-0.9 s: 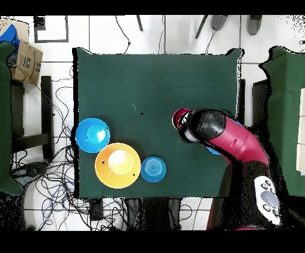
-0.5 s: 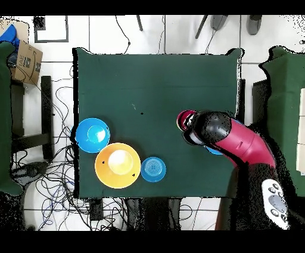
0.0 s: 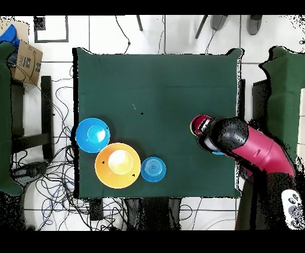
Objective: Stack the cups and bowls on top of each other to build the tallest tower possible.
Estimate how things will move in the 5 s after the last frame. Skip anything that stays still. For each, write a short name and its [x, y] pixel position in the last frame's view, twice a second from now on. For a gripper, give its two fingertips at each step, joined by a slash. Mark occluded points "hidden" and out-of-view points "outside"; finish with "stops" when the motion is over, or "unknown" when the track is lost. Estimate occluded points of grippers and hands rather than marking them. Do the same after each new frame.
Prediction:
red cup: [202, 126] [203, 126] [202, 127] [201, 128] [205, 131] [210, 133] [215, 136] [219, 139] [220, 142] [221, 147] [222, 150]
yellow-green cup: [201, 126] [201, 127] [201, 128] [200, 129] [204, 132] [209, 134] [214, 137] [217, 140] [218, 143] [219, 148] [220, 151]
blue bowl: [219, 136] [219, 136] [219, 136] [219, 136] [219, 136] [219, 136] [219, 136] [219, 136] [219, 137] [218, 142] [217, 145]
gripper: [209, 130]/[210, 131] [211, 132]/[211, 133] [209, 132]/[210, 133] [209, 133]/[209, 133] [213, 136]/[213, 136] [217, 138]/[218, 138] [222, 141]/[223, 141] [225, 143]/[225, 144] [225, 146]/[226, 146] [226, 151]/[227, 151] [227, 154]/[228, 155]

